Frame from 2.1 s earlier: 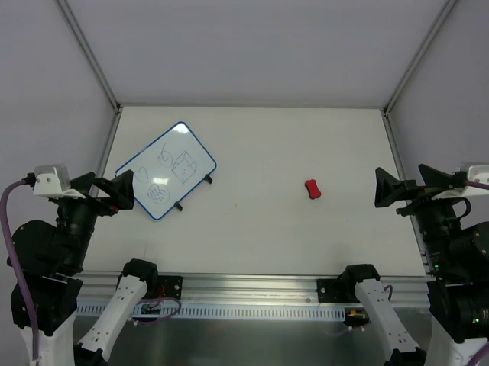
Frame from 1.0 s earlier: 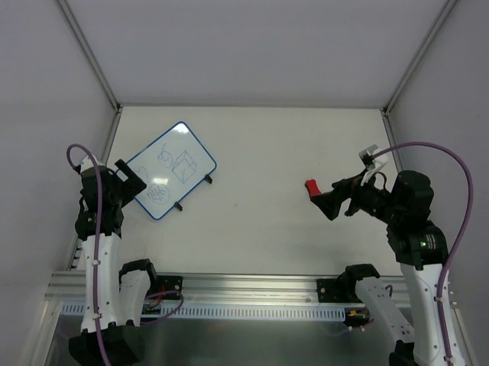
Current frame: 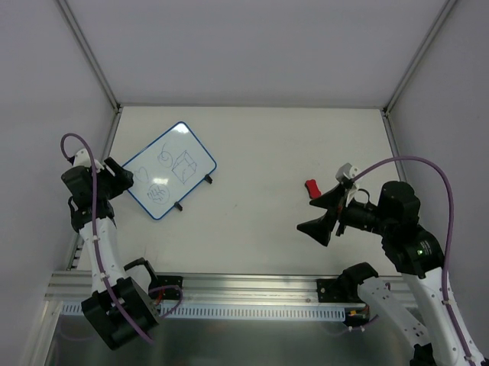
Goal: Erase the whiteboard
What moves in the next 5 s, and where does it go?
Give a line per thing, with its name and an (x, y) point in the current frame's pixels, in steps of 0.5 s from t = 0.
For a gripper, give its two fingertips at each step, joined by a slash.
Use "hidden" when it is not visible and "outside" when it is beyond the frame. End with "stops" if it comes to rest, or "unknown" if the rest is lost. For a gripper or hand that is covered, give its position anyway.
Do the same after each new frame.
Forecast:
blue-framed whiteboard: (167, 171) (167, 171) (170, 168) (170, 168) (170, 168) (170, 168) (170, 168) (175, 166) stops
robot's left gripper: (114, 180)/(129, 172) (120, 183)/(131, 177) (130, 184)/(133, 183) (128, 190)/(140, 183) (110, 176)/(127, 168) (114, 167)/(129, 162) (126, 172)/(132, 170) (135, 176)/(137, 175) (137, 180)/(140, 179) (139, 180)/(142, 179) (140, 183)/(143, 182)
robot's right gripper: (298, 225)/(310, 202) (297, 230)/(309, 206) (296, 231)/(308, 207) (296, 231)/(307, 207) (295, 232)/(306, 208) (293, 234)/(303, 210) (292, 233)/(302, 209) (291, 234)/(300, 211) (292, 215)/(310, 199) (307, 193)/(330, 192) (310, 188)/(328, 187)

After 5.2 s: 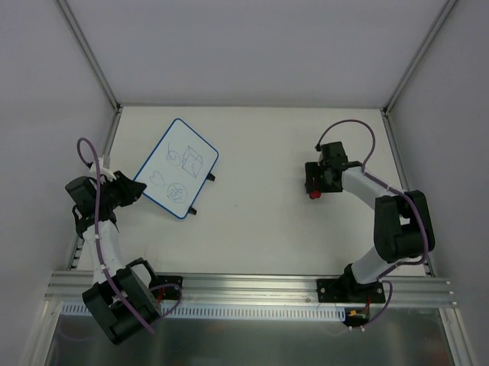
red eraser: (313, 189) (313, 189) (312, 189) (275, 189) (210, 190) (174, 198) (179, 193) (186, 187) (185, 179) (174, 185) (181, 193)
robot's right gripper: (308, 190)/(326, 189) (306, 185)/(321, 184) (305, 189)/(317, 189) (291, 189)/(298, 188) (202, 190)/(208, 185) (172, 203)/(177, 198) (181, 194)/(186, 191) (185, 189)/(192, 187) (188, 182)/(194, 179) (165, 192)/(171, 188) (187, 198)/(193, 196)

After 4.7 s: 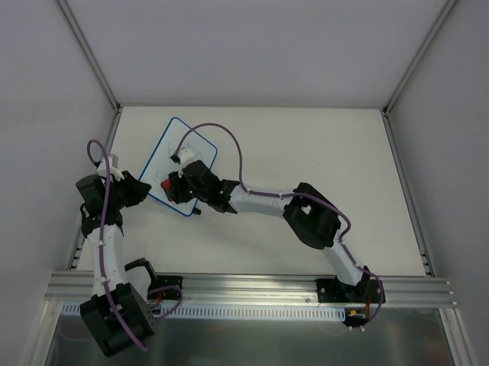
red eraser: (168, 189) (189, 195) (172, 176) (158, 176) (158, 179) (183, 174) (190, 189) (191, 193) (190, 197) (170, 181) (167, 172)
robot's left gripper: (146, 187)/(149, 186) (146, 186)/(150, 185) (147, 185)/(151, 184) (148, 186)/(151, 185) (148, 185)/(152, 184) (150, 186)/(154, 185) (150, 186)/(154, 185) (152, 187)/(155, 186) stops
robot's right gripper: (169, 194)/(175, 190) (188, 197)/(194, 195) (172, 180)/(178, 177) (157, 183)/(162, 179) (158, 183)/(163, 179) (183, 176)/(189, 174) (189, 195)/(195, 194) (189, 196)/(195, 195) (190, 201)/(195, 198) (166, 183)/(172, 179) (163, 172)/(168, 169)

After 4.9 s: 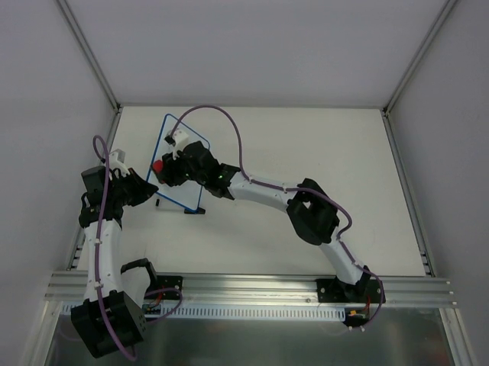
blue-framed whiteboard: (178, 162) (178, 162) (178, 162) (177, 162) (178, 162) (177, 165) (177, 169) stops
red eraser: (159, 171) (188, 174) (195, 187) (192, 196) (202, 195) (220, 195) (223, 199) (225, 201) (227, 203) (234, 202) (244, 202)
robot's left gripper: (156, 188)/(156, 187) (156, 188)/(157, 188) (156, 187)/(157, 187) (156, 186)/(157, 186) (156, 186)/(157, 186) (157, 187)/(157, 187) (158, 191)/(159, 191) (159, 203)/(167, 198) (157, 203)/(164, 198) (143, 187)/(154, 179) (143, 182)/(152, 174)
robot's right gripper: (159, 176)/(164, 172) (190, 173)/(196, 171) (195, 195)/(201, 193) (189, 199)/(195, 197) (193, 210)/(198, 206) (219, 197)/(225, 194) (223, 203)/(229, 199) (223, 204)/(229, 201) (224, 205)/(230, 202) (232, 207)/(238, 203) (244, 206)/(250, 202)

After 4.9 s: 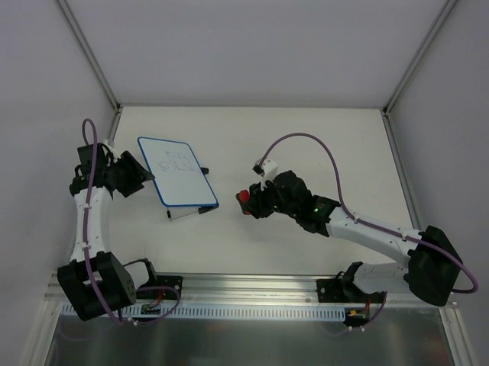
blue-framed whiteboard: (177, 172) (177, 172) (177, 172) (172, 167) (166, 166) (172, 174) (175, 177) (176, 173) (178, 167) stops
red eraser: (244, 202) (246, 202) (247, 202) (247, 203) (248, 205) (243, 203) (217, 189) (193, 174) (195, 168) (194, 168) (179, 171)
robot's left gripper: (143, 183)/(152, 175) (150, 176)/(156, 171) (156, 169)/(157, 168) (150, 159)/(151, 159) (149, 158)/(150, 157) (156, 166)/(157, 166) (160, 166)/(161, 165) (160, 165)/(161, 165) (163, 157)/(164, 157) stops
robot's right gripper: (243, 205)/(249, 201) (246, 204)/(251, 200) (246, 204)/(251, 200) (246, 205)/(252, 202) (247, 208)/(252, 204) (246, 209)/(251, 205) (218, 187)/(223, 183) (189, 180)/(194, 178) (200, 168)/(205, 167) (196, 170)/(201, 169) (178, 175)/(183, 172)

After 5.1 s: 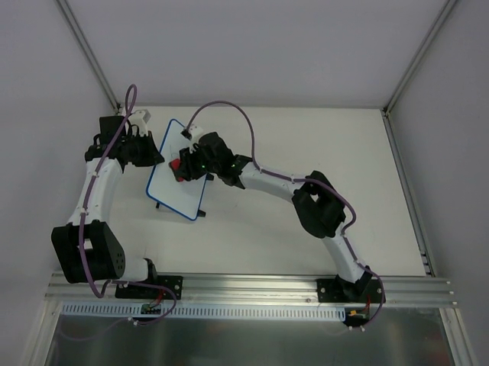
red eraser: (176, 170) (198, 162) (201, 160) (177, 156) (186, 157) (181, 161) (179, 169) (199, 176) (196, 164) (187, 154) (188, 153)
robot's right gripper: (176, 173)/(181, 170) (196, 164)/(202, 162) (198, 163)/(203, 161) (164, 157)/(170, 154) (191, 160)/(196, 159) (184, 161)/(189, 160) (172, 174)/(177, 172) (201, 179)/(206, 178) (196, 169)/(201, 169) (186, 155)/(191, 154) (183, 155)/(188, 153)

